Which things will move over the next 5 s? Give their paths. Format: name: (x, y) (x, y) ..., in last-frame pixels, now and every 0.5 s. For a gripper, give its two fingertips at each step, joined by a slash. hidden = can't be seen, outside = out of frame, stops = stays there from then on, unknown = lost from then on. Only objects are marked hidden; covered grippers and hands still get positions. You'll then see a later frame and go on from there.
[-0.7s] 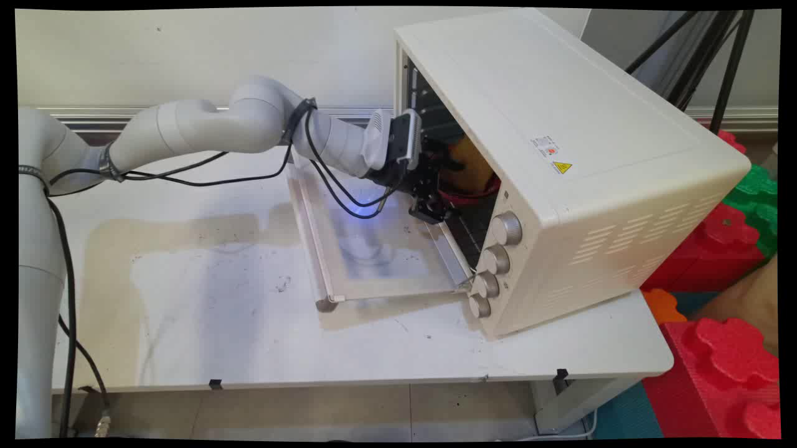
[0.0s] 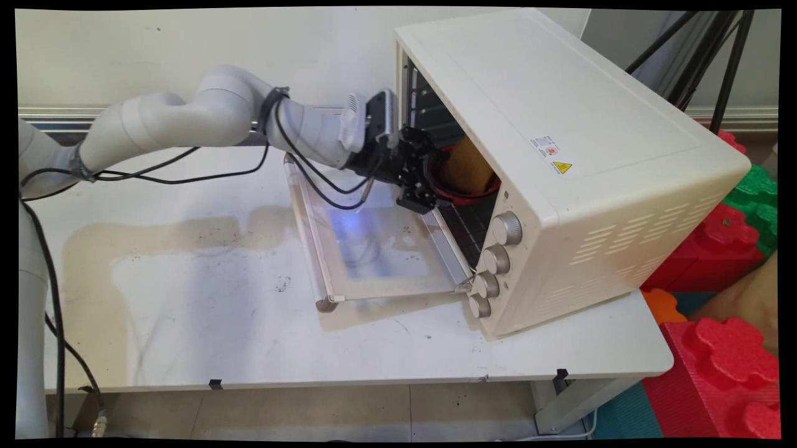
black two-finger gripper: (446, 157)/(450, 204) (422, 150)/(428, 196) (396, 145)/(402, 190) (351, 148)/(356, 194) (304, 153)/(305, 199) (282, 167)/(280, 214) (259, 181)/(254, 228) (257, 195)/(251, 241) (267, 209)/(263, 254) (277, 223)/(274, 258) (287, 238)/(286, 252)

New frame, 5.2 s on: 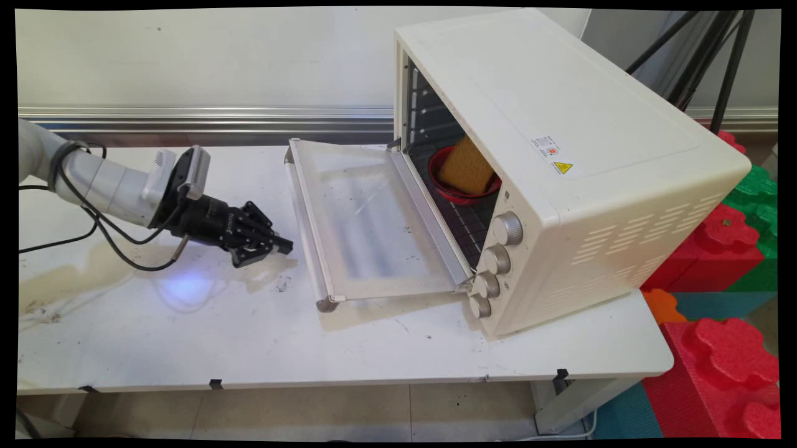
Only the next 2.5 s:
glass oven door: (370, 219) (370, 219) (374, 212) (382, 199) (391, 187) (423, 171)
black two-finger gripper: (291, 244)/(290, 250) (303, 237)/(301, 243) (320, 223)/(319, 229) (334, 199)/(333, 205) (349, 175)/(347, 182) (366, 160)/(364, 167)

